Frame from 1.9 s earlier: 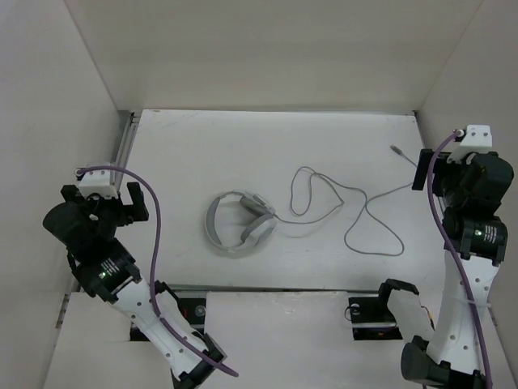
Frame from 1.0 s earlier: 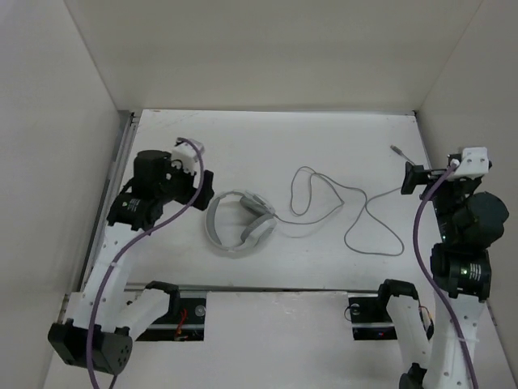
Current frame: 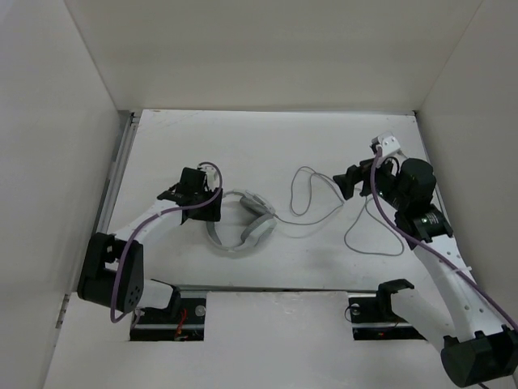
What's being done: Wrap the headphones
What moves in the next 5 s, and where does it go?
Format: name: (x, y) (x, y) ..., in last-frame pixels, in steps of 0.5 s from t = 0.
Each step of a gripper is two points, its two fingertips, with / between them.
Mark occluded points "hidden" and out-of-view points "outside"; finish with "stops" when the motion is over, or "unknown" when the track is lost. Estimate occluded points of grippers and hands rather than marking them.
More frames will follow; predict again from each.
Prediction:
white over-ear headphones: (241, 221) (241, 221) (245, 220) (256, 143) (245, 135) (228, 96) (218, 81) (216, 87) (230, 118) (263, 149) (274, 156)
grey headphone cable: (355, 205) (355, 205) (355, 205) (354, 200) (352, 199) (342, 193) (337, 190) (340, 188) (352, 187) (356, 188) (358, 190)
robot's left gripper: (204, 214)/(219, 217) (209, 219)/(218, 220) (212, 213)/(216, 213) (218, 132)/(222, 133) (207, 125)/(211, 126) (193, 88)/(196, 88) (191, 80)/(194, 79) (180, 74)/(183, 73) (179, 113)/(183, 113) (231, 140)/(235, 141) (231, 134)/(235, 136)
robot's right gripper: (333, 176)/(358, 162) (334, 165)/(359, 153) (338, 163)/(364, 151) (304, 188)/(323, 163) (268, 180)/(286, 153) (259, 180)/(274, 157) (246, 203)/(252, 186) (252, 194)/(252, 194) (314, 112)/(314, 112) (290, 60)/(290, 60) (295, 75)/(295, 75)

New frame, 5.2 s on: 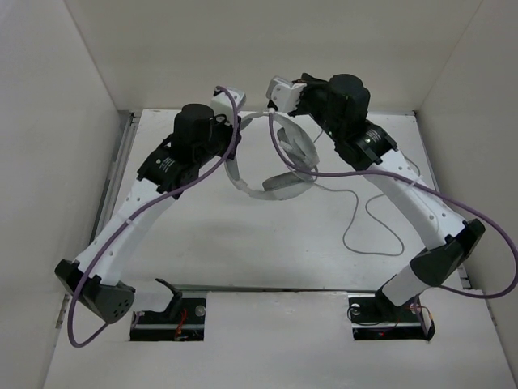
white over-ear headphones: (274, 156) (285, 163) (286, 153) (280, 132) (274, 102) (264, 79) (252, 59) (238, 59) (222, 56) (224, 85) (242, 113)
grey headphone cable: (359, 190) (357, 189) (354, 184) (347, 180) (336, 175) (328, 170) (316, 167) (307, 170) (301, 170) (309, 188) (323, 188)
robot's left gripper: (236, 134)/(240, 136) (251, 140)/(255, 143) (249, 121)/(254, 124) (246, 111)/(250, 114) (231, 81)/(236, 82) (220, 58)/(225, 59) (202, 51)/(207, 50) (182, 56)/(188, 56) (163, 56)/(168, 55) (169, 82)/(174, 81) (194, 106)/(199, 106)
robot's right gripper: (301, 74)/(301, 74) (290, 79)/(290, 79) (282, 101)/(282, 101) (265, 123)/(265, 123) (256, 162)/(256, 162) (244, 181)/(243, 182) (233, 193)/(232, 194) (222, 214)/(221, 214) (224, 222)/(224, 222) (235, 204)/(235, 204) (243, 171)/(243, 171)

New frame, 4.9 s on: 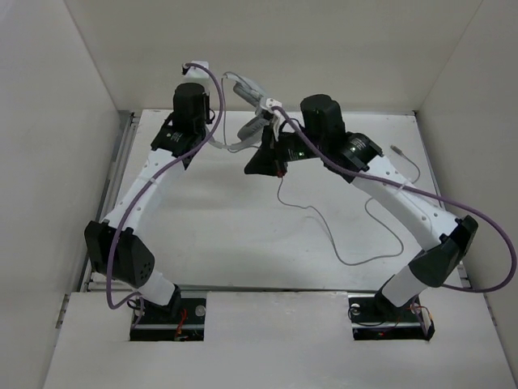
white over-ear headphones: (240, 112) (254, 126) (264, 140) (268, 149) (278, 163) (285, 149) (288, 127) (277, 95) (257, 57) (248, 40) (251, 50)
grey headphone cable: (322, 188) (326, 185) (328, 172) (330, 170) (330, 169) (326, 163) (315, 156) (303, 143) (288, 125) (282, 118) (281, 121)
robot's left gripper: (192, 104)/(197, 105) (206, 118)/(210, 118) (221, 127)/(225, 128) (226, 135)/(230, 136) (241, 141)/(245, 142) (248, 115)/(252, 118) (249, 92)/(254, 95) (233, 61)/(239, 63) (198, 32)/(204, 33) (188, 27)/(193, 28) (187, 34)/(193, 34)
robot's right gripper: (244, 170)/(244, 170) (253, 136)/(253, 136) (275, 81)/(275, 81) (293, 69)/(294, 66) (299, 75)/(300, 72) (293, 101)/(294, 99) (266, 142)/(266, 142) (239, 186)/(239, 186) (227, 210)/(226, 210) (225, 211)/(225, 211) (217, 216)/(217, 216)

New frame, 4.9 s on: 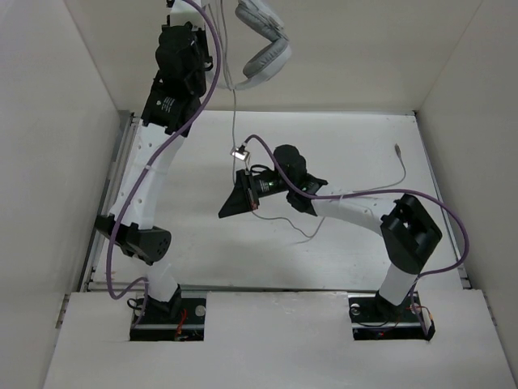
white over-ear headphones: (250, 36) (252, 93) (263, 131) (275, 143) (285, 151) (297, 144) (302, 120) (303, 79) (279, 44) (255, 38) (245, 63)
grey headphone cable: (278, 116) (288, 137) (298, 148) (307, 147) (310, 150) (310, 143) (304, 131) (288, 107) (264, 83) (245, 78) (239, 97)
robot's left gripper: (187, 31)/(192, 31) (190, 69)/(194, 69) (225, 118)/(229, 119) (239, 122)/(243, 124) (251, 130)/(255, 132) (265, 111)/(269, 114) (267, 83)/(272, 86) (256, 43)/(261, 46) (224, 20)/(230, 21) (186, 11)/(192, 11) (186, 44)/(191, 44)
robot's right gripper: (218, 216)/(218, 216) (227, 186)/(227, 186) (274, 137)/(274, 137) (321, 92)/(322, 91) (323, 89)/(324, 87) (302, 107)/(304, 105) (271, 134)/(272, 134) (239, 167)/(239, 167) (223, 191)/(222, 192) (215, 207)/(215, 207) (220, 202)/(220, 202)

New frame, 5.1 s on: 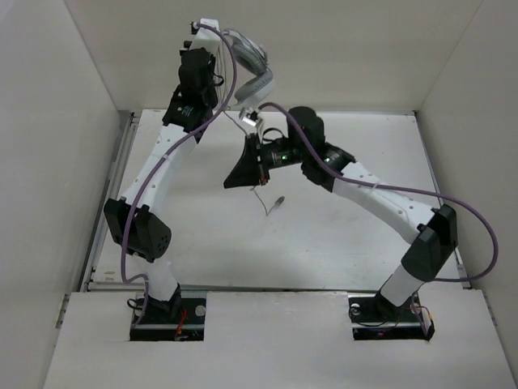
white over-ear headphones: (243, 69) (259, 109) (269, 133) (281, 149) (289, 146) (306, 140) (302, 97) (277, 56) (263, 37) (253, 61) (260, 103)
grey headphone cable: (237, 101) (255, 130) (270, 134) (278, 144) (282, 140) (290, 129) (279, 97) (256, 65) (241, 48) (234, 70) (245, 105)
robot's left gripper: (189, 58)/(193, 58) (214, 92)/(218, 93) (226, 109)/(230, 111) (247, 121)/(251, 124) (254, 114)/(258, 117) (270, 95)/(275, 99) (256, 60)/(262, 63) (218, 32)/(223, 33) (198, 21)/(204, 21) (193, 41)/(198, 41) (216, 87)/(221, 88)
robot's right gripper: (224, 185)/(224, 185) (266, 142)/(266, 142) (312, 95)/(312, 95) (306, 87)/(306, 87) (305, 92)/(305, 92) (277, 124)/(278, 123) (241, 165)/(241, 164) (235, 180)/(235, 180) (229, 192)/(229, 192) (230, 183)/(230, 183) (259, 145)/(259, 145)

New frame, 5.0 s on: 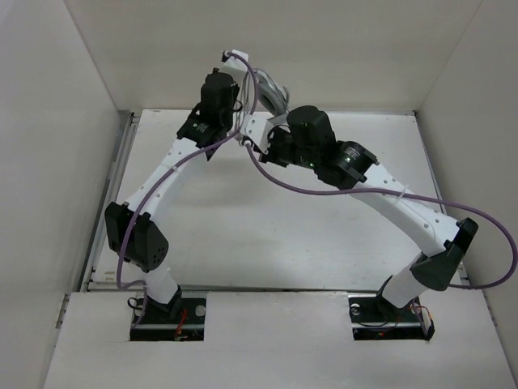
white over-ear headphones: (261, 105) (270, 125) (278, 144) (278, 152) (280, 158) (282, 166) (283, 172) (280, 167) (277, 164) (278, 174) (278, 178)
grey headphone cable: (245, 106) (255, 125) (264, 142) (264, 149) (268, 155) (270, 161) (271, 166) (267, 161) (263, 160) (266, 171) (266, 176)
robot's left gripper: (216, 87)/(221, 88) (240, 113)/(244, 115) (246, 128)/(250, 130) (246, 130)/(250, 132) (251, 136)/(254, 138) (251, 139)/(255, 141) (257, 148)/(261, 150) (245, 140)/(249, 142) (241, 135)/(245, 137) (245, 164)/(248, 165) (245, 174)/(248, 174)
robot's right gripper: (260, 145)/(260, 145) (278, 104)/(278, 104) (282, 109)/(282, 109) (277, 113)/(277, 113) (289, 112)/(289, 111) (306, 119)/(308, 113) (304, 135)/(307, 126) (306, 155)/(308, 147) (320, 168)/(323, 162) (333, 160)/(338, 154) (350, 153)/(357, 147)

